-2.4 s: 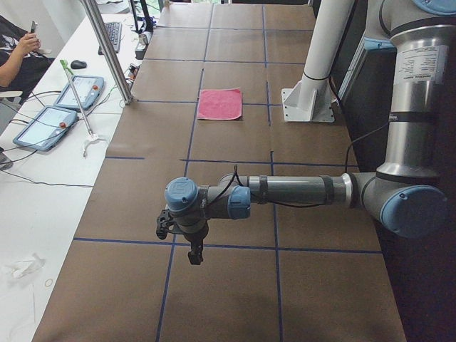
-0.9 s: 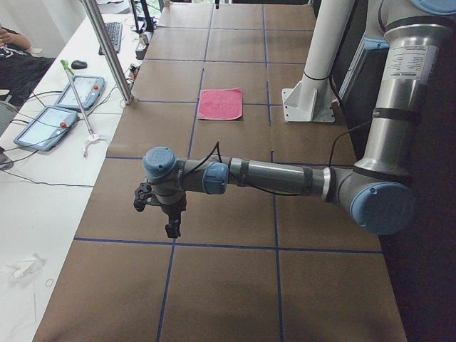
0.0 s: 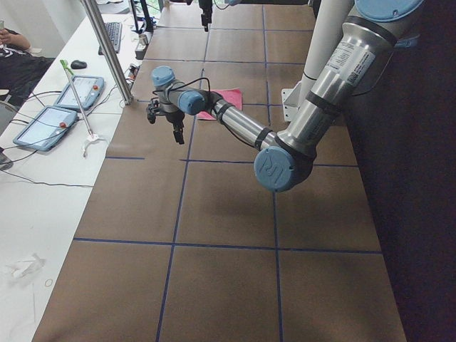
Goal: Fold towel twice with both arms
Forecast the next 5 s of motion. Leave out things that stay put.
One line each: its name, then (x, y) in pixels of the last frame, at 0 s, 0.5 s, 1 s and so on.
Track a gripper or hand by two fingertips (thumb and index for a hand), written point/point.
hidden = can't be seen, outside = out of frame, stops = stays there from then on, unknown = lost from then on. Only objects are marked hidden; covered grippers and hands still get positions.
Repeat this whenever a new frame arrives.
robot's left gripper: (182, 145)/(182, 129) (206, 113)/(200, 101) (228, 104)/(219, 93) (241, 110)/(231, 101) (244, 118)/(234, 109) (248, 121)/(238, 112) (247, 122)/(237, 113) (245, 123)/(236, 114) (245, 122)/(237, 113) (243, 121)/(238, 115) (242, 119)/(239, 116)
robot's right gripper: (207, 31)/(210, 23) (214, 47)/(219, 38) (223, 62)/(230, 54) (231, 74)/(237, 66) (232, 83)/(238, 75) (234, 90)/(240, 81) stops

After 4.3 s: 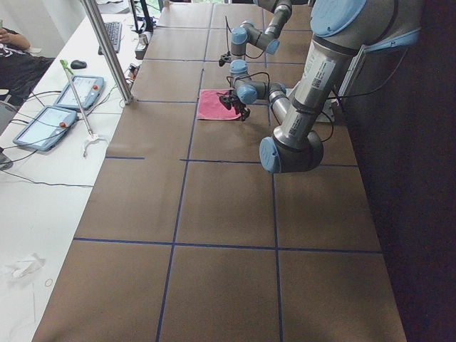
robot's left gripper: (244, 121)/(238, 115) (242, 120)/(239, 116) (242, 119)/(239, 117) (241, 118)/(240, 117) (241, 117)/(241, 117) (241, 116)/(240, 116) (240, 116)/(240, 116) (240, 116)/(240, 116) (239, 116)/(239, 116) (239, 116)/(239, 116) (236, 113)/(235, 113)

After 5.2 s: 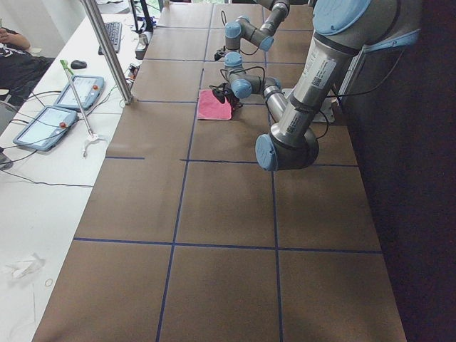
robot's left gripper: (233, 111)/(233, 111) (227, 111)/(227, 111) (225, 112)/(225, 112) (220, 113)/(220, 113) (213, 112)/(213, 112) (209, 112)/(209, 112) (206, 112)/(206, 112) (204, 113)/(204, 113) (202, 114)/(202, 114) (203, 116)/(199, 112) (200, 119)/(189, 109)
robot's right gripper: (233, 85)/(234, 85) (231, 84)/(231, 84) (228, 86)/(228, 86) (223, 86)/(224, 86) (218, 83)/(218, 83) (214, 85)/(214, 85) (211, 84)/(212, 84) (210, 85)/(210, 85) (208, 87)/(209, 87) (206, 86)/(209, 85) (198, 80)/(207, 74)

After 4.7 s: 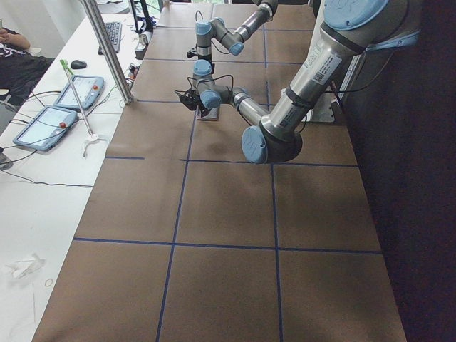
hand on the left: (3, 29)/(7, 32) (3, 29)/(7, 32) (3, 30)/(8, 32) (3, 31)/(7, 33) (2, 33)/(5, 37) (2, 33)/(6, 37) (3, 33)/(7, 37) (4, 34)/(9, 37) (8, 39)/(13, 42) (12, 43)/(18, 47) (14, 45)/(20, 50)
hand on the right: outside outside outside outside outside outside outside (5, 28)/(9, 32) (31, 26)/(38, 28) (58, 22)/(64, 25) (69, 26)/(73, 27)
robot's left gripper: (202, 116)/(196, 111) (199, 121)/(188, 110) (199, 123)/(190, 110) (211, 121)/(204, 108) (215, 123)/(211, 111) (216, 122)/(213, 114) (219, 122)/(216, 114) (219, 121)/(218, 116) (219, 120)/(218, 117) (218, 118)/(217, 117) (216, 116)/(216, 116)
robot's right gripper: (204, 86)/(209, 82) (196, 76)/(205, 70) (196, 66)/(205, 60) (196, 64)/(205, 58) stops

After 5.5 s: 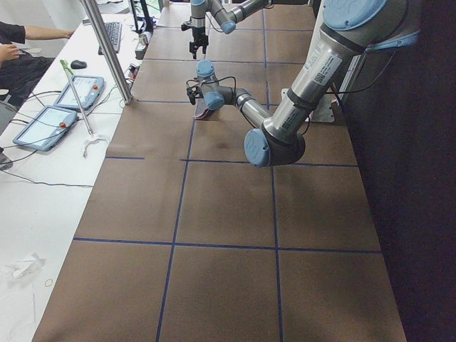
hand on the left: (14, 46)/(20, 51) (21, 69)/(26, 70) (28, 91)/(33, 88) (28, 93)/(33, 90) (28, 93)/(33, 91) (28, 93)/(33, 91) (28, 93)/(33, 91) outside outside outside outside
robot's left gripper: (212, 109)/(212, 109) (210, 96)/(210, 96) (208, 86)/(208, 86) (212, 89)/(212, 89) (216, 90)/(216, 90) (219, 86)/(219, 86) (219, 87)/(220, 85) (211, 94)/(216, 84) (205, 107)/(210, 95) (197, 126)/(204, 111) (185, 167)/(193, 149)
robot's right gripper: (195, 59)/(204, 54) (196, 53)/(204, 48) (198, 48)/(206, 43) (199, 46)/(206, 41) (201, 45)/(208, 41) (202, 45)/(209, 40) (202, 45)/(209, 41) (201, 44)/(208, 40) (198, 40)/(206, 36) (201, 28)/(206, 24) (208, 17)/(211, 11)

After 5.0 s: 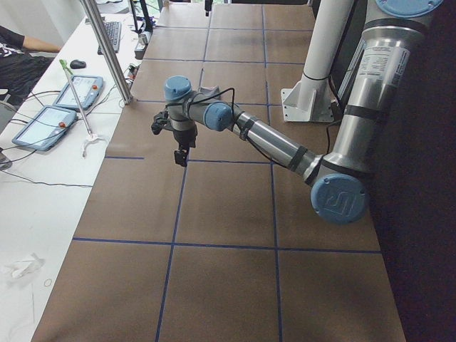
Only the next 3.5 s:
hand on the left: outside outside outside outside (29, 30)/(34, 35) (37, 36)/(43, 41) (46, 42)/(51, 47) (53, 47)/(58, 52)
robot's left gripper: (185, 167)/(193, 149) (177, 227)/(186, 204) (197, 273)/(204, 246) (197, 269)/(201, 242) (201, 262)/(203, 236) (216, 264)/(217, 238) (217, 261)/(218, 235) (216, 260)/(217, 234)
robot's right gripper: (208, 17)/(211, 11) (220, 10)/(220, 5) (230, 8)/(230, 3) (234, 7)/(234, 2) (232, 6)/(233, 1) (232, 5)/outside (232, 5)/outside (227, 6)/outside

